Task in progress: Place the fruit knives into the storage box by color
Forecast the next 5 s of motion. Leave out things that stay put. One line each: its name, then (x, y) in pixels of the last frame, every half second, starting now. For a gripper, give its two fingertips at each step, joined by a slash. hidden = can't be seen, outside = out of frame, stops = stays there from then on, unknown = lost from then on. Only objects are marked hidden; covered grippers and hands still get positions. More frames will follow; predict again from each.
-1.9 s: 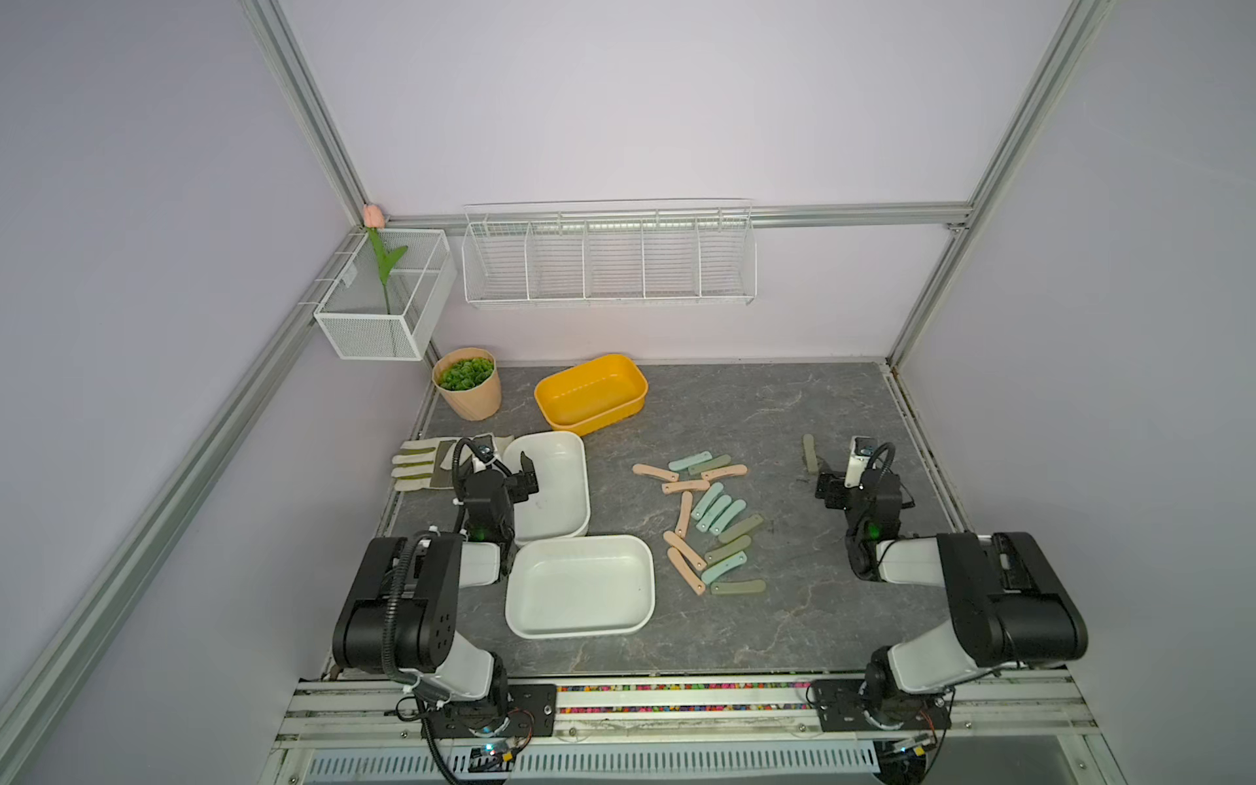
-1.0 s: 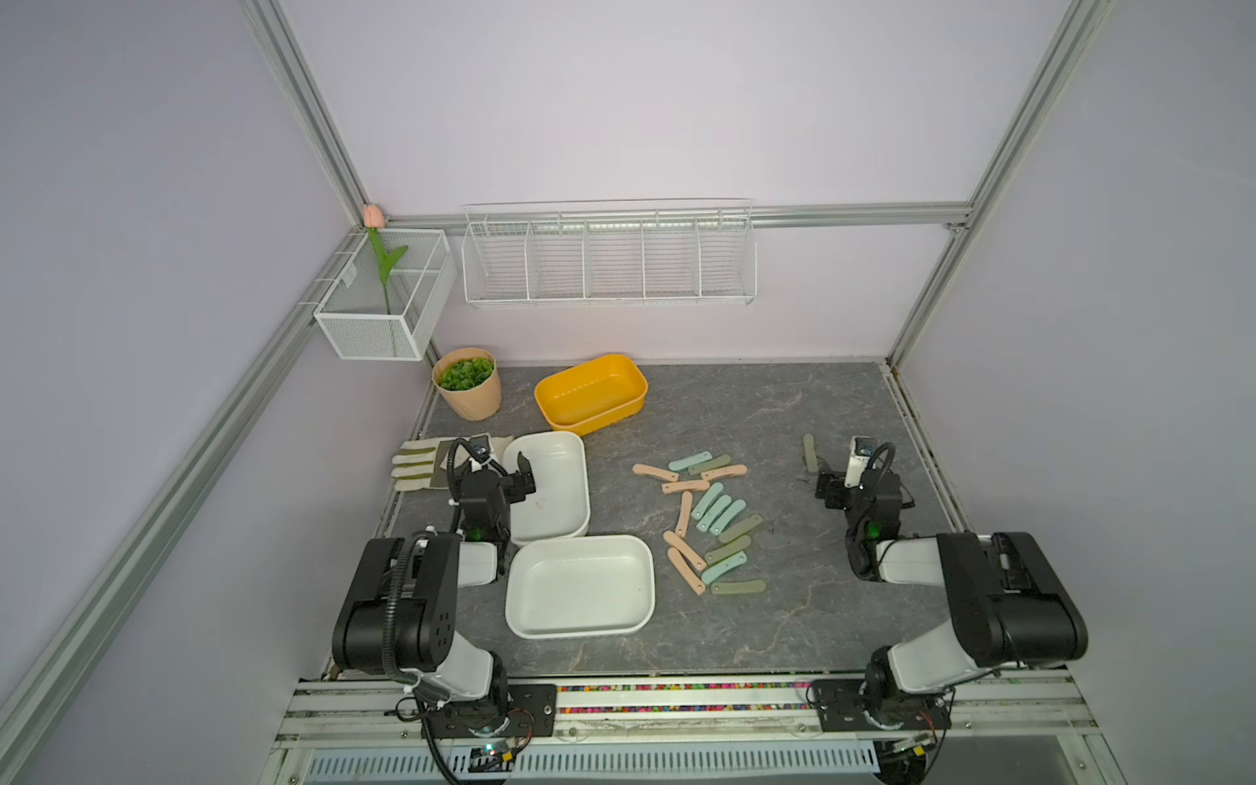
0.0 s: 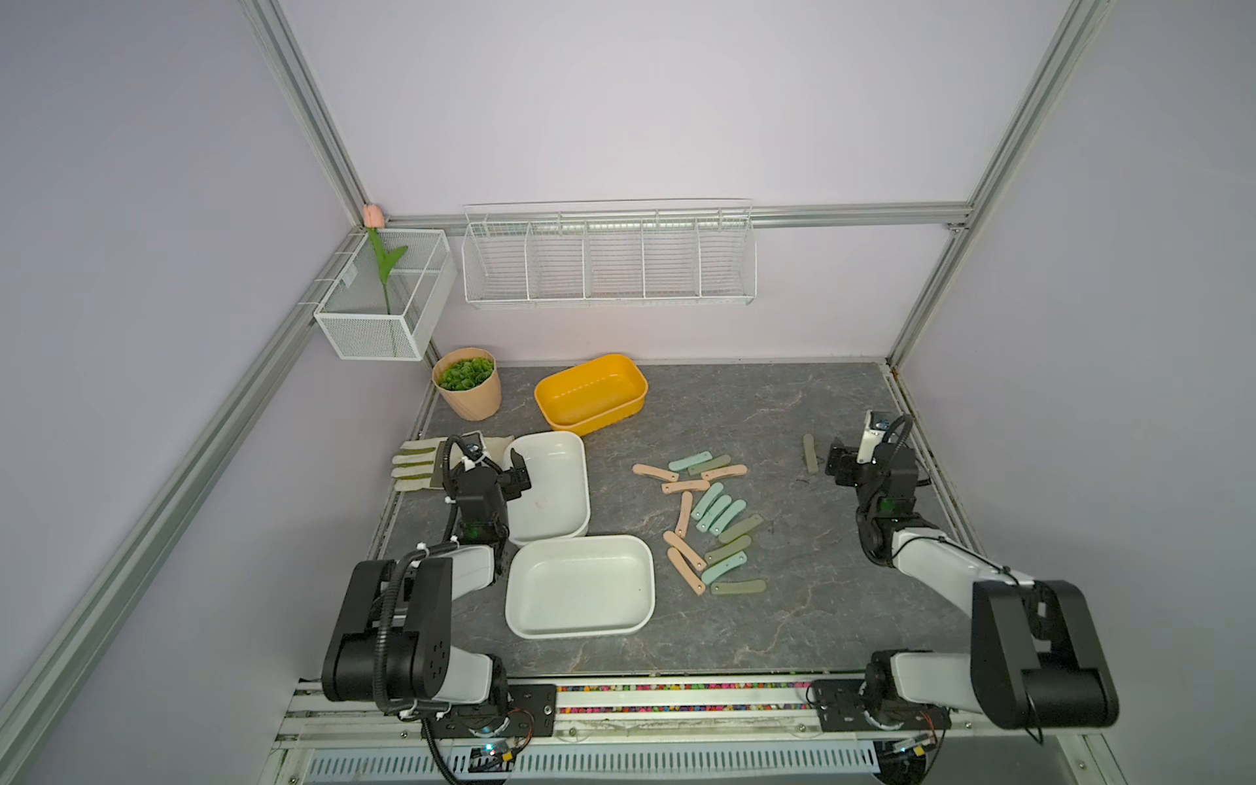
white storage box: (581, 587) (581, 587) (581, 587) (581, 587) (581, 587) (581, 587) (585, 596) (594, 589) (617, 553) (687, 469) (739, 427)
robot's left gripper: (462, 465)/(512, 452) (441, 442)/(492, 419) (487, 451)/(537, 431) (501, 463)/(550, 444) (503, 462)/(553, 444) (504, 461)/(553, 442) (506, 460)/(554, 440) (506, 460)/(554, 441) (506, 460)/(554, 441) (509, 461)/(557, 441) (518, 455)/(565, 436)
robot's right gripper: (837, 439)/(882, 444) (848, 412)/(895, 434) (708, 501)/(749, 496) (641, 550)/(672, 538) (640, 565)/(660, 556) (644, 562)/(655, 558) (645, 559)/(648, 558) (651, 554)/(654, 553) (677, 526)/(680, 525) (753, 462)/(756, 462) (803, 417)/(806, 418)

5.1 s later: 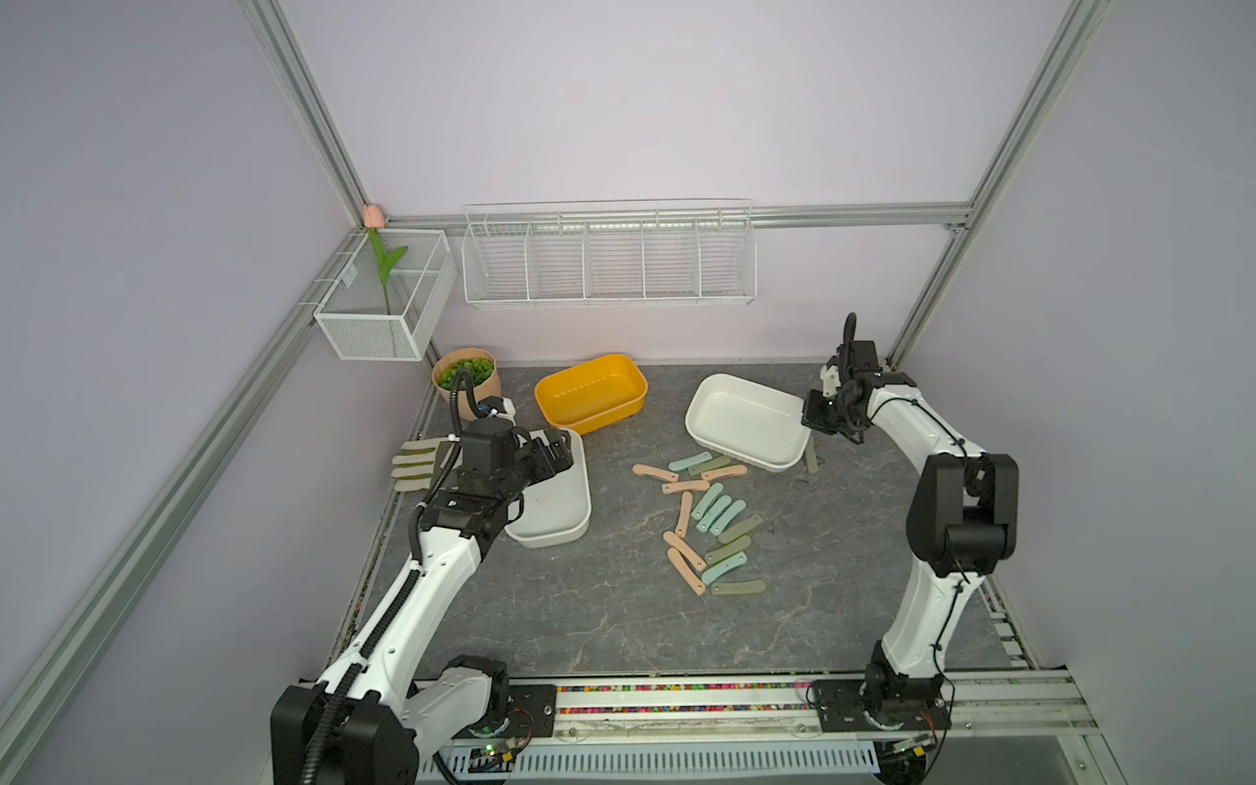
robot's left gripper: (521, 454)/(567, 435) (534, 451)/(579, 433) (542, 452)/(587, 435) (547, 452)/(593, 436) (551, 450)/(597, 435) (555, 451)/(602, 438) (545, 502)/(592, 485) (549, 514)/(593, 493) (574, 519)/(619, 502) (609, 471)/(655, 457) (635, 454)/(678, 441)
robot's right gripper: (804, 422)/(807, 423) (801, 405)/(803, 406) (788, 403)/(790, 403) (778, 405)/(781, 405) (761, 412)/(783, 412) (766, 410)/(796, 411) (720, 499)/(751, 490) (707, 556)/(737, 543) (772, 520)/(809, 521) (809, 445)/(840, 454) (804, 446)/(828, 452)

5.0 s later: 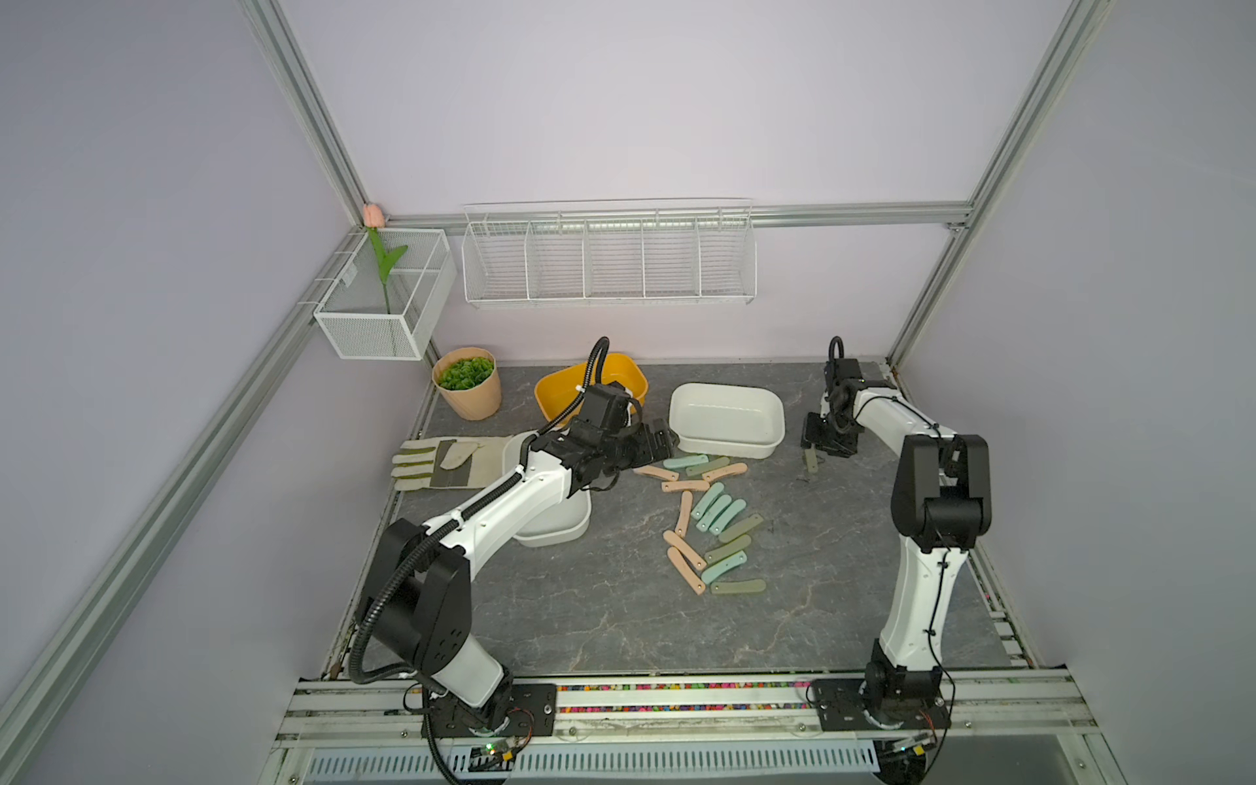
olive green fruit knife: (810, 453) (810, 453) (810, 455) (810, 455) (808, 454) (786, 436) (750, 408) (715, 397) (696, 407) (690, 416) (688, 420)
robot's left gripper: (635, 454)/(678, 441) (637, 455)/(680, 441) (639, 457)/(682, 443) (642, 458)/(685, 445) (643, 460)/(687, 446) (657, 434)/(700, 420) (647, 411)/(687, 393) stops
robot's right gripper: (804, 446)/(828, 452) (801, 446)/(822, 450) (806, 446)/(818, 449) (803, 445)/(818, 449) (805, 446)/(814, 448) (805, 417)/(814, 420) (753, 384)/(761, 388) (710, 381)/(717, 386) (693, 397)/(700, 402) (686, 403)/(694, 409) (682, 403)/(692, 411)

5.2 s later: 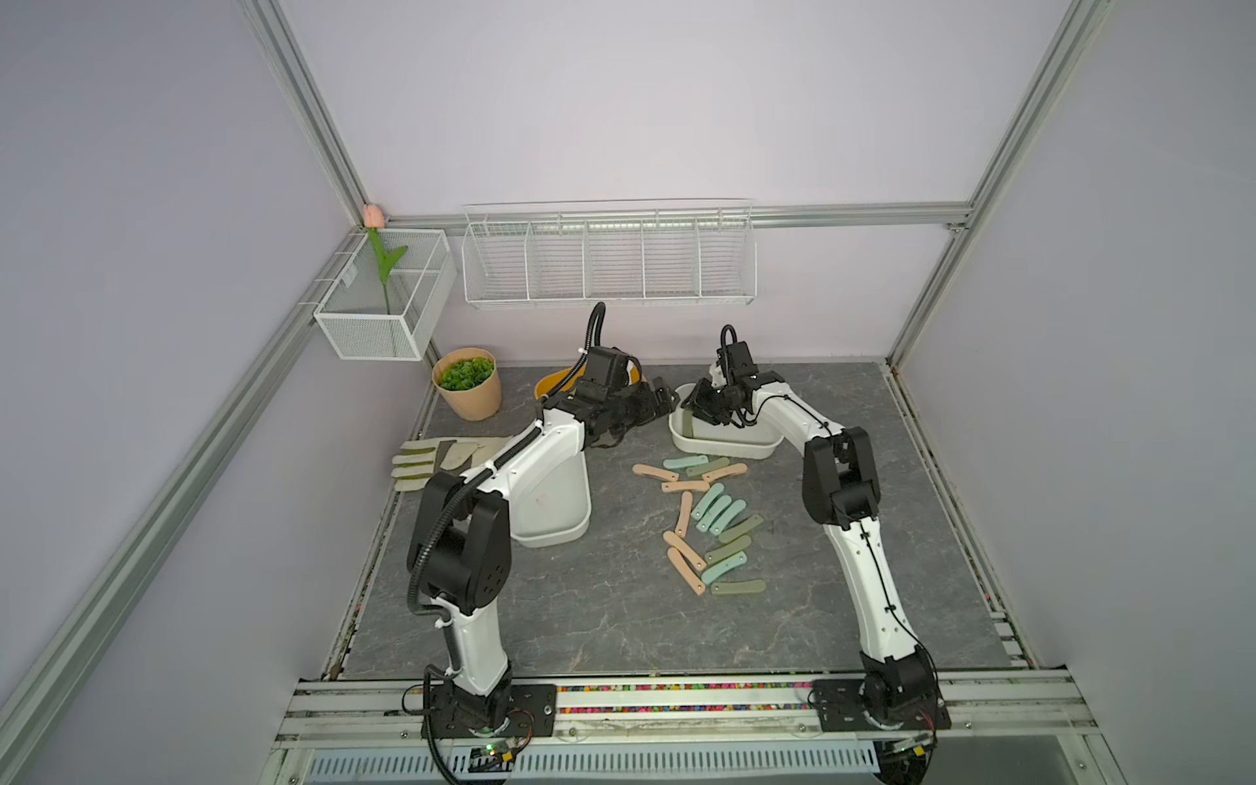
olive green fruit knife: (738, 587) (738, 587) (738, 587) hidden hidden hidden (738, 583) (740, 582) (753, 581) (768, 580) (770, 578)
robot's left gripper: (640, 417)/(679, 399) (626, 433)/(667, 415) (623, 463)/(665, 448) stops
robot's right gripper: (682, 405)/(693, 413) (703, 397)/(725, 409) (696, 532)/(742, 528) (709, 585)/(760, 578) (698, 604)/(748, 606) (706, 586)/(747, 594) (717, 570)/(752, 578) (725, 584)/(761, 586) (749, 580)/(776, 583) (765, 573)/(789, 577) (760, 564)/(782, 567)

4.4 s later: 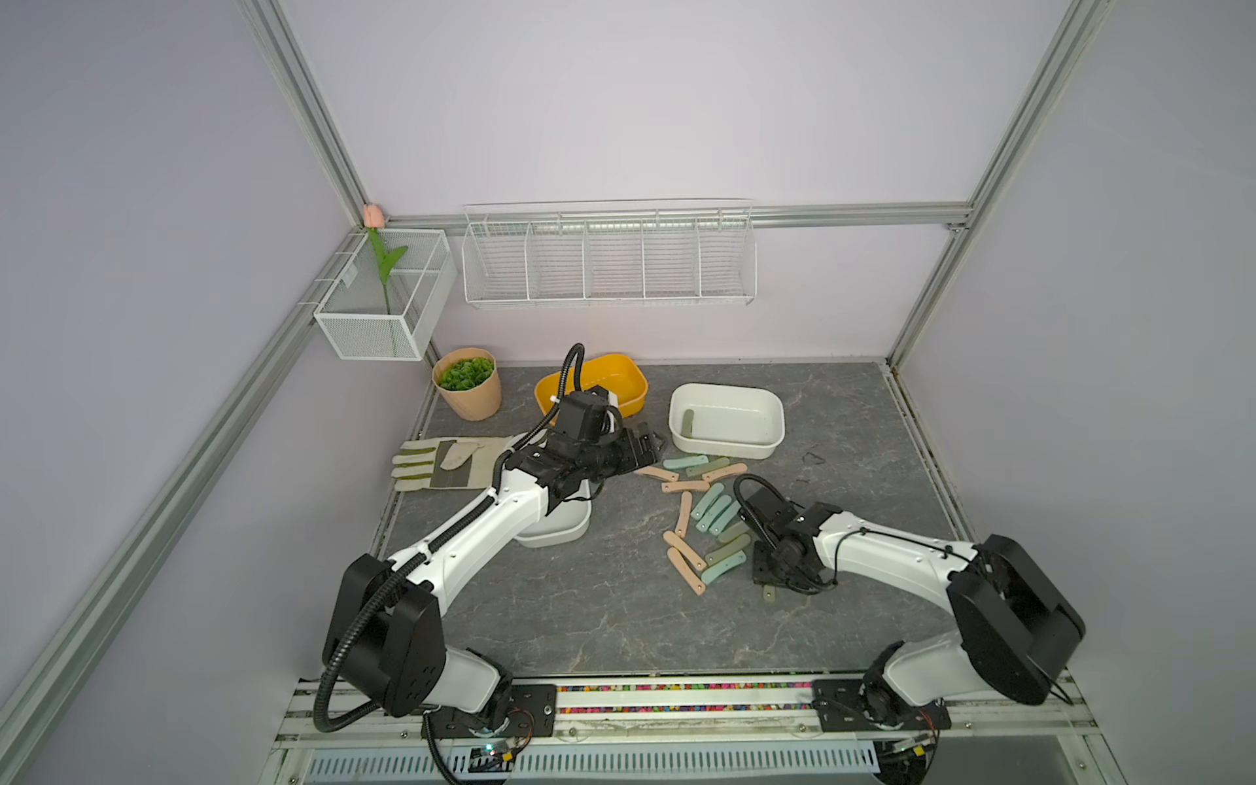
olive green fruit knife: (767, 581) (770, 579) (771, 576) (768, 569) (768, 535) (751, 454) (729, 412) (710, 407) (703, 414) stops
robot's left gripper: (625, 457)/(667, 442) (625, 458)/(667, 442) (625, 458)/(667, 442) (626, 459)/(667, 443) (631, 450)/(672, 434) (635, 428)/(674, 411) (643, 417)/(683, 402) stops
robot's right gripper: (762, 575)/(787, 579) (761, 565)/(783, 568) (760, 562)/(778, 564) (762, 558)/(774, 559) (763, 522)/(776, 524) (743, 429)/(754, 432) (725, 396)/(735, 401) (708, 396)/(717, 400) (701, 401)/(710, 405) stops

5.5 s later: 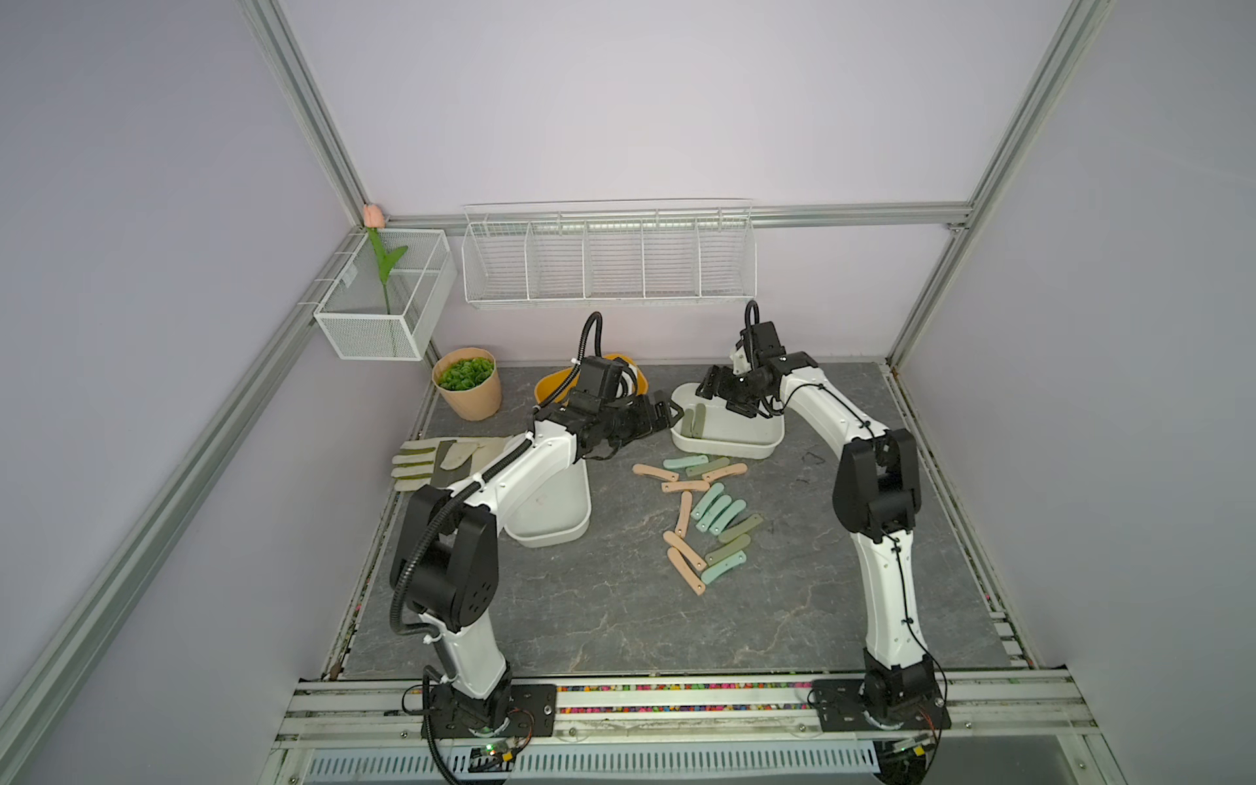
olive green fruit knife: (742, 528) (742, 528) (742, 528) hidden hidden hidden hidden (777, 518) stops
robot's left gripper: (644, 430)/(683, 414) (621, 458)/(660, 439) (621, 463)/(662, 446) (627, 469)/(669, 453) stops
robot's right gripper: (697, 392)/(727, 406) (711, 440)/(750, 451) (728, 517)/(774, 517) (720, 535)/(763, 529) (720, 541)/(762, 533) (745, 529)/(788, 526) (760, 532)/(802, 539) (753, 517)/(796, 527) (741, 504)/(784, 514) (737, 504)/(779, 509) (751, 512)/(789, 515)

